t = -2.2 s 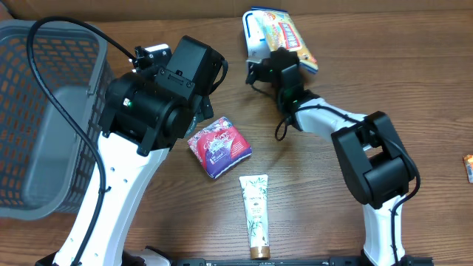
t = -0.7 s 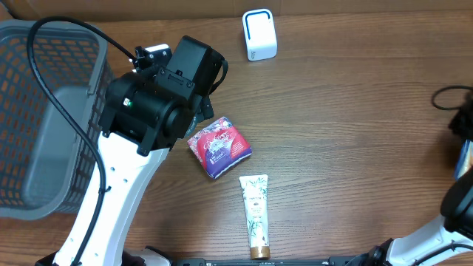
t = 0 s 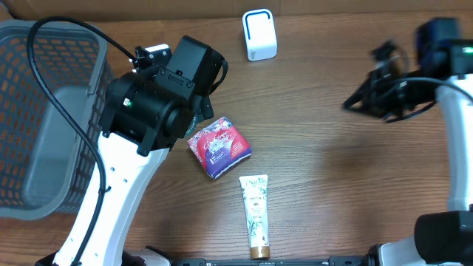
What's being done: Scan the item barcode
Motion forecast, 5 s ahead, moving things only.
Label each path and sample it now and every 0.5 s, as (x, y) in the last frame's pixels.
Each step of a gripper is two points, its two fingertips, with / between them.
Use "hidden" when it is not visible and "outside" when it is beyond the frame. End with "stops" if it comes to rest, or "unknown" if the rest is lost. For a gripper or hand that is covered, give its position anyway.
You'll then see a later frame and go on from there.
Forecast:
white tube with gold cap: (256, 215) (256, 215) (256, 215) (256, 215) (256, 215) (266, 194) (276, 174) (276, 172) (276, 172) (276, 172) (271, 172)
robot's right gripper: (338, 113)/(338, 113) (254, 179)/(287, 177) (246, 225)/(272, 223) (252, 228)/(270, 229) (259, 232)/(260, 232) (273, 192)/(273, 192) (254, 182)/(288, 183) (247, 209)/(282, 208) (259, 201)/(282, 203) (259, 203)/(282, 206) (258, 206)/(275, 208)

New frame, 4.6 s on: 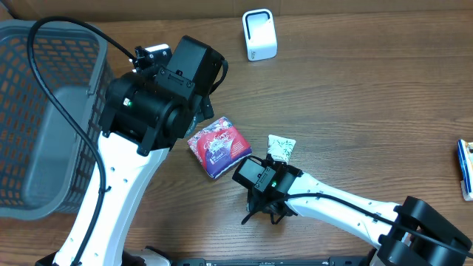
white tube with gold cap: (276, 172) (270, 172) hidden (225, 207) (240, 179) (261, 158) (272, 153) (268, 154) (267, 153) (267, 152) (273, 146)
purple and pink soft pack: (220, 147) (220, 147) (208, 148) (187, 151) stops
robot's right gripper: (256, 202)/(279, 205) (258, 207)/(274, 209) (240, 212)/(257, 214) (222, 233)/(239, 237) (241, 179)/(254, 191) (277, 141)/(288, 153) (291, 100)/(320, 120) (264, 134)/(287, 154) (263, 148)/(275, 161) (271, 151)/(274, 153) (276, 152)/(278, 153)

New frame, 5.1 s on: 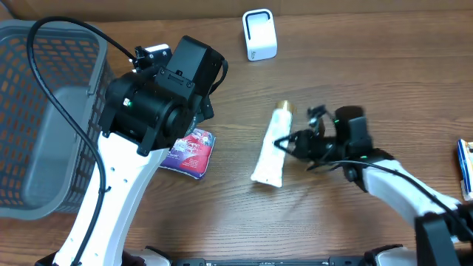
white tube with gold cap: (274, 145) (276, 147) (276, 146) (305, 95) (311, 16) (287, 15) (293, 16) (299, 18) (363, 39) (466, 72) (468, 111)
robot's right gripper: (276, 144)/(277, 144) (279, 147)/(279, 147) (279, 146)/(279, 146) (306, 96)/(308, 96) (312, 31)/(314, 31) (291, 23)/(293, 22) (283, 32)/(283, 31) (287, 25)/(287, 25) (407, 41)/(407, 41) outside (458, 40)/outside

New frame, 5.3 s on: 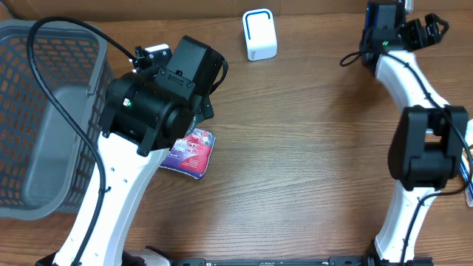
purple and pink soft pack: (187, 151) (187, 151) (187, 151) (201, 147) (238, 135) (274, 123) (311, 125) (322, 140) (301, 145) (295, 153) (289, 161)
robot's right gripper: (413, 43)/(448, 32) (351, 91)/(379, 109) (222, 113)/(244, 116) (203, 134)/(222, 134) (207, 143)/(207, 143) (261, 133)/(261, 133) (341, 113)/(341, 113) (319, 132)/(322, 130) (291, 157)/(301, 149) (268, 176)/(287, 161) (240, 199)/(267, 178)

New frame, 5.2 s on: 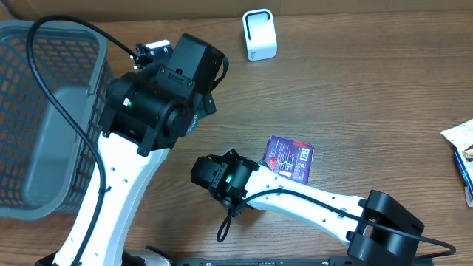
purple and pink soft pack: (287, 164) (287, 164) (287, 164) (287, 164) (287, 163) (285, 157) (286, 153) (291, 153) (295, 152) stops
robot's left gripper: (143, 107)/(191, 92) (76, 98)/(114, 64) (93, 83)/(131, 56) (105, 116)/(145, 94) (107, 128)/(147, 107) stops
robot's right gripper: (239, 199)/(267, 178) (246, 177)/(283, 164) (315, 127)/(344, 141) (302, 172)/(323, 188) (299, 175)/(307, 186) (301, 166)/(301, 166) (306, 141)/(306, 141) (299, 148)/(327, 145) (322, 158)/(344, 171) (318, 157)/(329, 176) (308, 155)/(317, 172)

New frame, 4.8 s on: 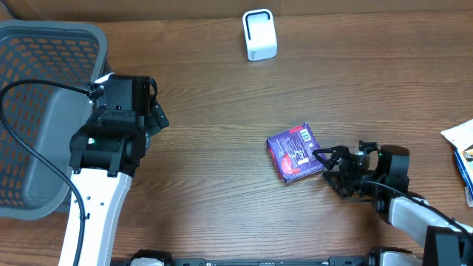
purple and pink soft pack: (296, 152) (297, 152) (295, 145) (288, 126) (282, 125) (282, 127) (295, 95) (318, 28) (307, 16) (287, 18) (274, 20)
robot's right gripper: (312, 154)/(323, 174) (312, 164)/(314, 166) (310, 159)/(311, 160) (306, 133)/(308, 135) (304, 131)/(307, 132) (304, 132)/(307, 133) (315, 105)/(318, 106) (335, 36)/(339, 36) (312, 19)/(315, 18) (292, 23)/(294, 22) (273, 26)/(273, 25)

